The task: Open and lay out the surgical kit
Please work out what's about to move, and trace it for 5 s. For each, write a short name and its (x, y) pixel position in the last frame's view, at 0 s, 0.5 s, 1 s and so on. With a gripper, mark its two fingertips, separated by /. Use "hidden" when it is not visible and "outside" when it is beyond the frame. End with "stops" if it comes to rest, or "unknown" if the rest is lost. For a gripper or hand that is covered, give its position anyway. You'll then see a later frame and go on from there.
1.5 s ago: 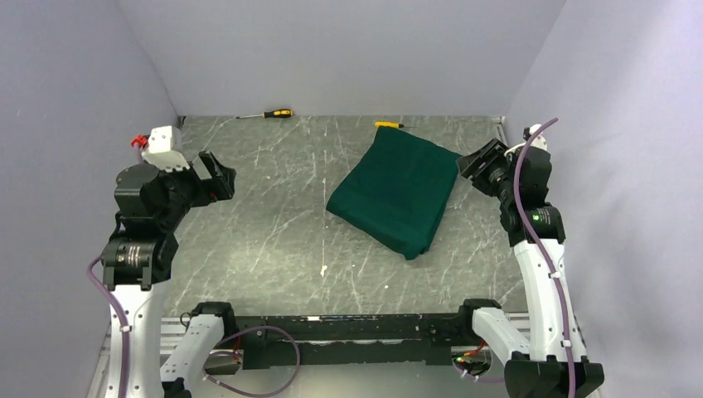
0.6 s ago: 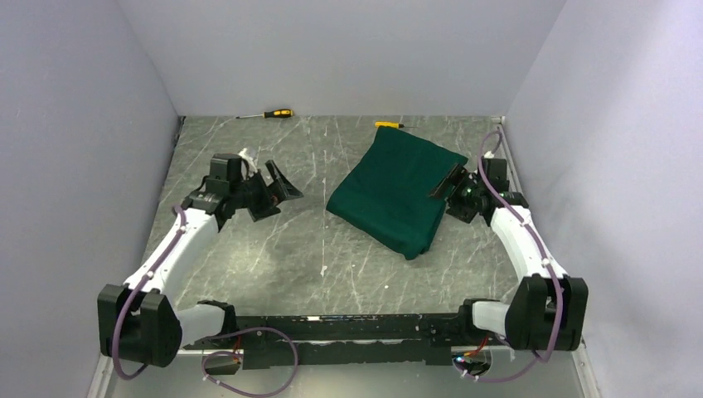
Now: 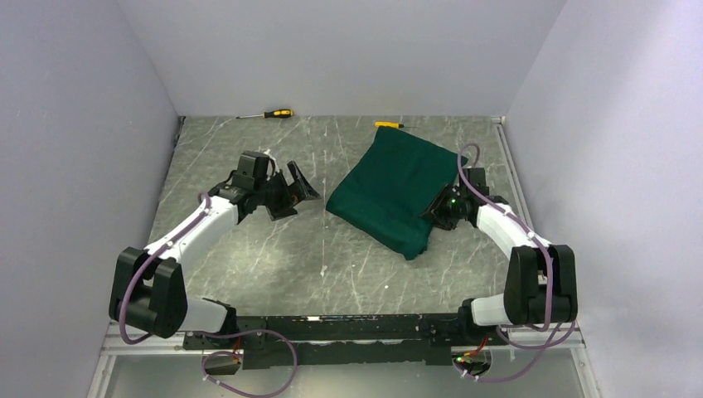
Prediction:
green surgical drape: (395, 190) (391, 188) (386, 185) (381, 183) (381, 183) (381, 181) (374, 171) (363, 161) stops
robot's left gripper: (297, 210)/(318, 196) (278, 211)/(304, 197) (299, 207)/(321, 193) (325, 207)/(345, 195) (324, 209)/(344, 196) (327, 204)/(348, 193) (316, 178)/(337, 168) (308, 153)/(328, 145) (300, 151)/(325, 148) (355, 140)/(376, 153) (392, 175)/(406, 191)
robot's right gripper: (421, 215)/(428, 221) (392, 217)/(395, 221) (390, 201)/(407, 217) (431, 156)/(453, 165) (423, 160)/(444, 158) (428, 166)/(438, 165) (426, 171)/(432, 173) (412, 176)/(417, 179) (412, 165)/(431, 175) (435, 182)/(450, 194) (436, 201)/(451, 214)

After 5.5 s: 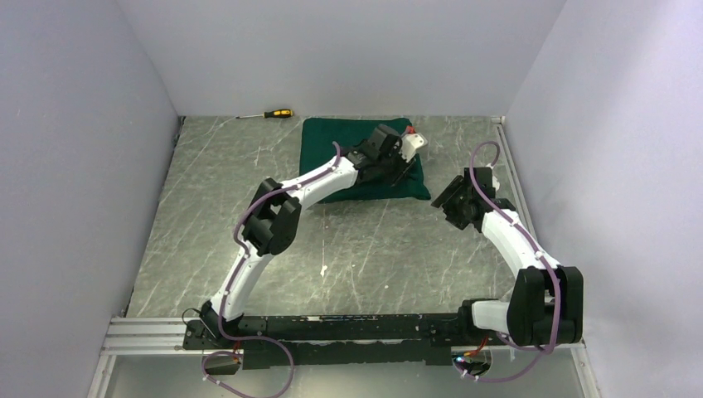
green surgical drape: (361, 161) (361, 161) (361, 161) (360, 158) (306, 162) stops
robot's left gripper: (399, 172)/(404, 178) (395, 166)/(401, 171) (400, 175)/(400, 175) (326, 126)/(326, 126) (162, 160)/(183, 140) (196, 166)/(215, 149) (190, 154)/(212, 140) (180, 156)/(201, 145) (202, 152)/(202, 151) (198, 140)/(198, 140) (161, 137)/(187, 130)
robot's right gripper: (435, 204)/(448, 217) (434, 204)/(448, 217) (435, 204)/(448, 216) (434, 202)/(447, 214) (432, 198)/(446, 211) (425, 183)/(443, 197) (427, 171)/(442, 183) (415, 172)/(432, 186) (413, 165)/(429, 178) (433, 160)/(449, 174) (433, 159)/(449, 173)

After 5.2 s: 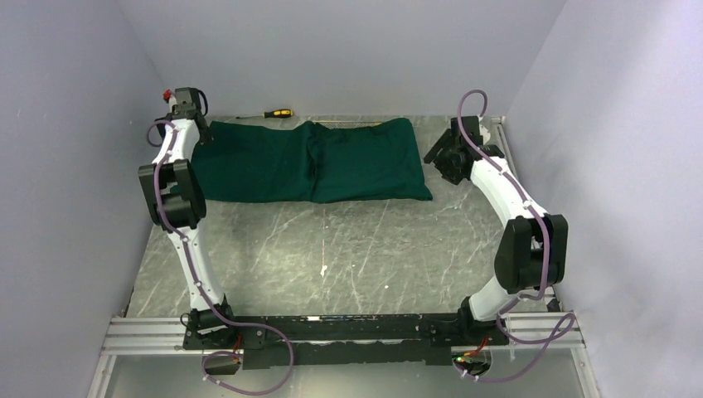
green surgical drape: (304, 163) (304, 163) (304, 163) (304, 163) (304, 163) (303, 163) (302, 163) (299, 164) (292, 165) stops
wire mesh instrument tray: (358, 158) (358, 158) (358, 158) (358, 158) (358, 158) (357, 158) (356, 158) (353, 158) (343, 158) stops
robot's left gripper: (171, 153)/(196, 145) (181, 182)/(195, 175) (165, 195)/(178, 190) (165, 179)/(186, 165) (179, 202)/(192, 183) (182, 196)/(187, 188) (181, 199)/(181, 199) (176, 201)/(176, 201) (164, 203)/(164, 203) (150, 200)/(161, 190) (179, 177)/(196, 164)
robot's right gripper: (428, 162)/(444, 175) (422, 158)/(438, 171) (421, 154)/(439, 165) (421, 148)/(441, 159) (417, 151)/(437, 160) (416, 153)/(436, 161) (410, 156)/(421, 161) (404, 159)/(408, 160) (392, 161)/(396, 162) (390, 159)/(406, 165) (348, 145)/(370, 142)

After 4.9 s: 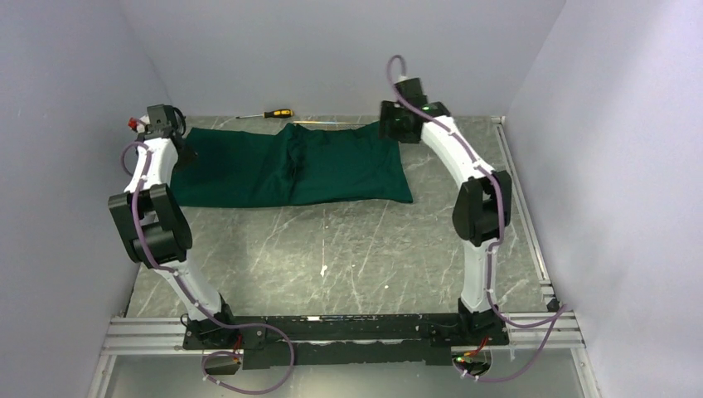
green surgical drape: (288, 166) (288, 166) (288, 166) (288, 166) (288, 166) (297, 166) (324, 166) (341, 166) stops
robot's left gripper: (168, 178)/(184, 165) (202, 186)/(215, 176) (188, 203)/(200, 194) stops
robot's right gripper: (378, 139)/(399, 141) (291, 188)/(309, 170) (288, 206)/(301, 188) (293, 194)/(302, 182) (299, 186)/(299, 186) (330, 143)/(330, 143) (445, 148)/(445, 148) (488, 162)/(514, 166) (450, 162)/(468, 169) (469, 187)/(484, 191) (480, 169)/(496, 174)

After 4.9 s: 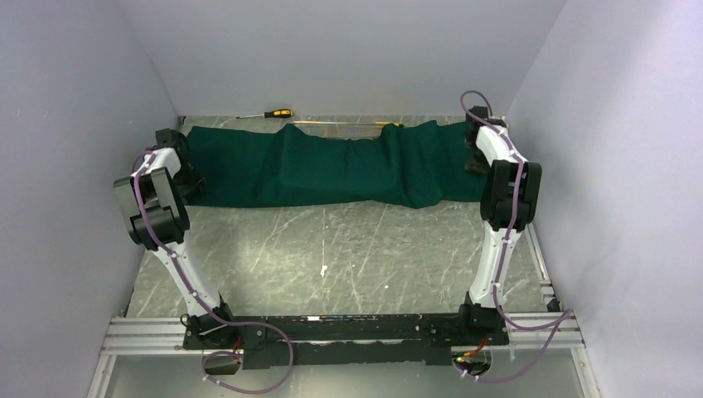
green surgical drape: (344, 166) (344, 166) (344, 166) (344, 166) (344, 166) (345, 166) (346, 165) (344, 167) (348, 171) (349, 175) (350, 179)
robot's left gripper: (186, 202)/(198, 192) (192, 192)/(205, 180) (196, 188)/(210, 176) (197, 179)/(210, 167) (198, 180)/(211, 168) (196, 178)/(210, 167) (195, 174)/(208, 163) (192, 170)/(205, 159) (193, 174)/(205, 161) (203, 158)/(215, 143) (236, 136)/(244, 119)
robot's right gripper: (481, 178)/(496, 182) (471, 123)/(490, 130) (452, 132)/(472, 137) (448, 130)/(468, 134) (459, 136)/(462, 136) (461, 127)/(462, 127) (465, 106)/(465, 106) (470, 145)/(471, 146) (476, 214)/(477, 215) (483, 247)/(483, 247) (484, 261)/(484, 262)

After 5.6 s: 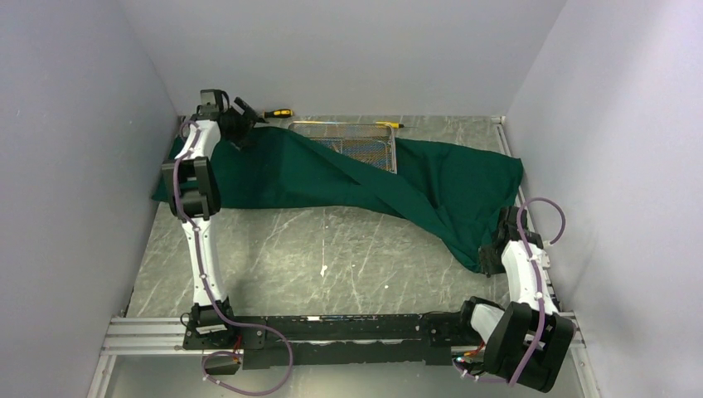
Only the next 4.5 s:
green surgical drape: (351, 184) (353, 186) (353, 187) (353, 187) (354, 188) (357, 191) (351, 197) (343, 208) (337, 220) (336, 222)
robot's left gripper: (256, 142)/(268, 122) (252, 141)/(268, 122) (255, 148)/(270, 133) (263, 140)/(263, 140) (250, 149)/(250, 149) (218, 185)/(218, 185) (205, 241)/(205, 241) (189, 274)/(189, 274) (168, 289)/(175, 262) (177, 260)/(190, 237)
robot's right gripper: (483, 269)/(483, 269) (486, 275)/(486, 276) (486, 276)/(486, 277) (486, 277)/(486, 278) (491, 275)/(491, 276) (492, 280)/(492, 281) (495, 285)/(495, 285) (505, 279)/(505, 280) (518, 287)/(518, 288) (525, 263)/(529, 284)

